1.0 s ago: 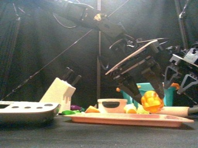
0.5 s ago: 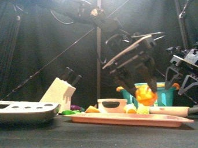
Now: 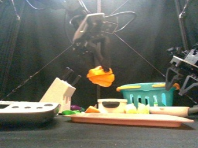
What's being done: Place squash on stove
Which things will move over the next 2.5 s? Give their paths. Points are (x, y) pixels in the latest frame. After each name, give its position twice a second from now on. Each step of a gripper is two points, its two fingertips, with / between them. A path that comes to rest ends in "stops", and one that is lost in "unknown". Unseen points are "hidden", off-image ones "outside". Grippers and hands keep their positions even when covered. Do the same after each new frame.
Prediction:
orange toy squash: (101, 77) (62, 83) (23, 90) (21, 91) stops
left gripper: (97, 72)/(107, 71) (65, 78)/(65, 78) (33, 84)/(23, 85) (32, 85)/(21, 86) (33, 87)/(22, 85) (35, 89)/(23, 85)

